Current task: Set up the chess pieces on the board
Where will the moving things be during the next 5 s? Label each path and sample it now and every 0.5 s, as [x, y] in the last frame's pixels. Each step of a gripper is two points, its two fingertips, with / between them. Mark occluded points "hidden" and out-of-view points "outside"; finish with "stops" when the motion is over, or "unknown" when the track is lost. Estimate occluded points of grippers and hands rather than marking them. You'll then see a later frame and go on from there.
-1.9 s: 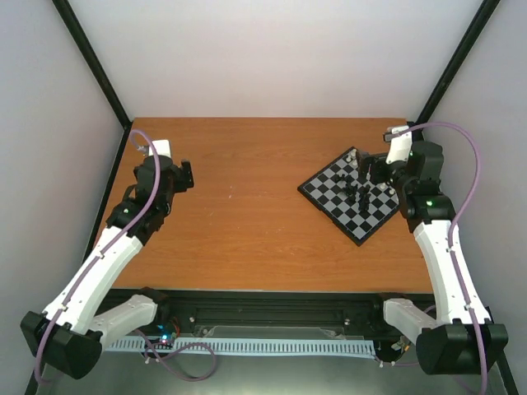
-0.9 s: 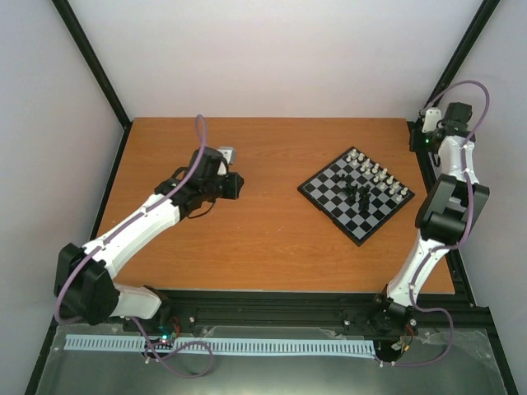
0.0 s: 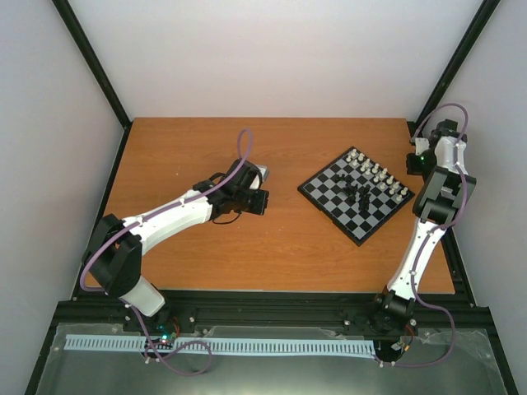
chessboard: [356, 195] [356, 195] [342, 201] [327, 205] [321, 206] [315, 207] [309, 209] [305, 210] stops
black pawn: [337, 178] [337, 178] [326, 181] [313, 183] [308, 183] [303, 184] [301, 186] [298, 186] stops
black rook: [343, 177] [343, 177] [332, 181] [318, 183] [313, 184] [308, 186] [305, 187] [302, 188] stops
black pawn: [348, 179] [348, 179] [337, 184] [324, 188] [318, 189] [314, 191] [311, 192] [308, 193] stops
black pawn: [353, 188] [353, 188] [340, 194] [325, 198] [318, 199] [312, 201] [308, 202] [304, 202] stops
left gripper: [267, 196]/[263, 211] [268, 196]/[264, 210] [269, 203]/[267, 214] [271, 208]/[269, 218] [272, 201]/[272, 209] [269, 202]/[269, 209] [265, 211]/[265, 218] [261, 221]/[260, 228] [258, 205]/[257, 212] [260, 195]/[259, 201] [263, 194]/[262, 200]
right gripper: [407, 163]/[408, 173] [395, 177]/[396, 180] [382, 186]/[383, 189] [368, 196]/[369, 199] [360, 198]/[362, 201] [354, 205]/[355, 208] [351, 216]/[352, 219] [348, 223]/[349, 226] [354, 202]/[355, 205] [350, 197]/[351, 200] [345, 199]/[346, 202]

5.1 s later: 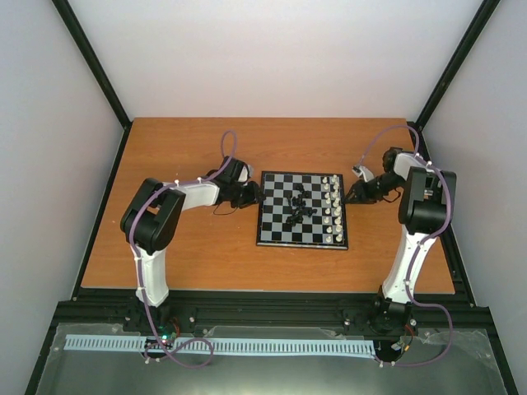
chessboard: [302, 210] [300, 213] [300, 223] [295, 230] stops
black pawn: [296, 187] [295, 190] [292, 200] [287, 206] stops
black rook: [301, 188] [299, 192] [296, 201] [292, 207] stops
black pawn: [306, 194] [304, 198] [302, 207] [297, 213] stops
black pawn: [301, 203] [300, 207] [299, 217] [295, 223] stops
left gripper: [264, 195]/[263, 200] [261, 199]/[260, 204] [256, 210]/[256, 216] [251, 217]/[250, 224] [246, 197]/[245, 211] [248, 164]/[247, 185] [241, 178]/[239, 199] [251, 180]/[247, 197] [271, 194]/[265, 206] [283, 197]/[277, 206] [289, 202]/[281, 207]
right gripper: [344, 199]/[345, 202] [342, 204]/[343, 208] [340, 213]/[341, 216] [335, 219]/[336, 222] [349, 199]/[357, 203] [356, 174]/[371, 194] [349, 177]/[366, 200] [351, 177]/[366, 200] [350, 192]/[365, 213] [348, 200]/[365, 220] [347, 201]/[364, 220]

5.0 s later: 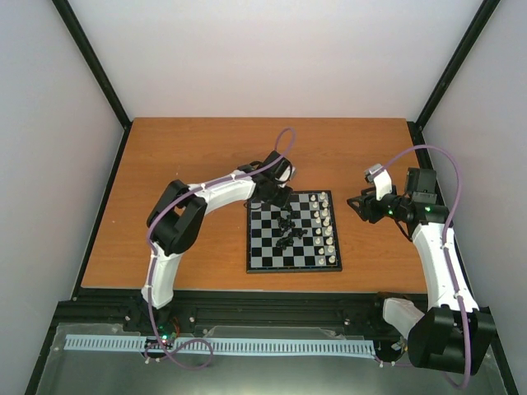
black pawn: [285, 207] [285, 207] [285, 207] [278, 204] [272, 201] [265, 199] [265, 198] [265, 197] [265, 197] hidden hidden
left gripper: [289, 202]/[282, 207] [289, 203]/[282, 208] [287, 206]/[283, 208] [281, 203]/[277, 205] [274, 200]/[270, 202] [268, 198]/[264, 200] [268, 197]/[263, 199] [269, 196]/[263, 200] [271, 195]/[264, 199] [290, 199]/[283, 205] [293, 207]/[286, 212]
right gripper: [347, 201]/[364, 221] [346, 201]/[364, 221] [346, 201]/[364, 221] [341, 204]/[360, 223] [336, 207]/[356, 225] stops

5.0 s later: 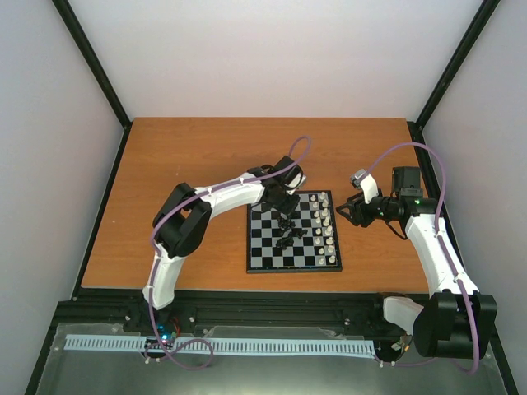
black rook: [290, 209] [290, 209] [290, 209] [282, 198] [260, 195] [256, 197] stops
left gripper: [293, 207]/[287, 212] [292, 207]/[287, 211] [292, 207]/[288, 211] [284, 197]/[280, 199] [263, 194]/[259, 196] [258, 196]/[254, 198] [259, 197]/[254, 199] [260, 197]/[254, 200] [259, 191]/[253, 196] [247, 182]/[243, 193] [235, 191]/[231, 208]
right gripper: [336, 208]/[355, 225] [336, 209]/[355, 225] [336, 210]/[355, 226] [335, 210]/[355, 226] [335, 210]/[354, 226] [334, 211]/[354, 226] [334, 211]/[354, 226] [334, 211]/[354, 226] [333, 208]/[352, 222] [321, 202]/[335, 212] [304, 204]/[313, 211]

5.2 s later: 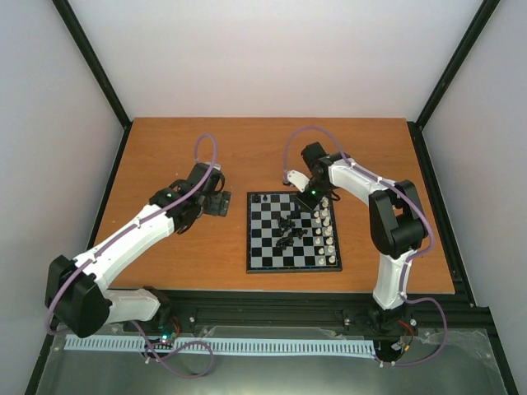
black pawn: [295, 214] [295, 214] [295, 214] [287, 204] [271, 204] [265, 206] stops
right gripper: [296, 206]/[303, 211] [293, 210]/[299, 214] [292, 211]/[297, 215] [285, 201]/[289, 205] [269, 202]/[273, 205] [264, 204]/[268, 207] [263, 204]/[268, 208] [262, 203]/[268, 208] [270, 208]/[277, 213] [279, 213]/[286, 218] [288, 219]/[295, 224]

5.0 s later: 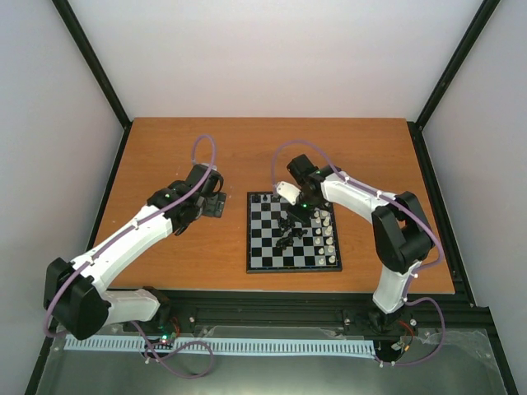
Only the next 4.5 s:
black pawn: [292, 225] [292, 225] [292, 225] [292, 225] [292, 225] [292, 225] [295, 209] [275, 212] [266, 214] [265, 215]
left gripper: [225, 196]/[220, 216] [225, 196]/[220, 216] [225, 196]/[220, 216] [226, 196]/[221, 216] [226, 196]/[221, 217] [226, 197]/[221, 217] [226, 197]/[221, 217] [218, 192]/[214, 213] [214, 189]/[211, 211] [214, 189]/[211, 211]
right gripper: [289, 219]/[296, 224] [289, 220]/[296, 225] [289, 220]/[296, 225] [289, 220]/[296, 225] [290, 221]/[295, 225] [291, 222]/[295, 225] [293, 206]/[297, 210] [273, 209]/[278, 212] [264, 212]/[268, 215] [263, 213]/[268, 216]

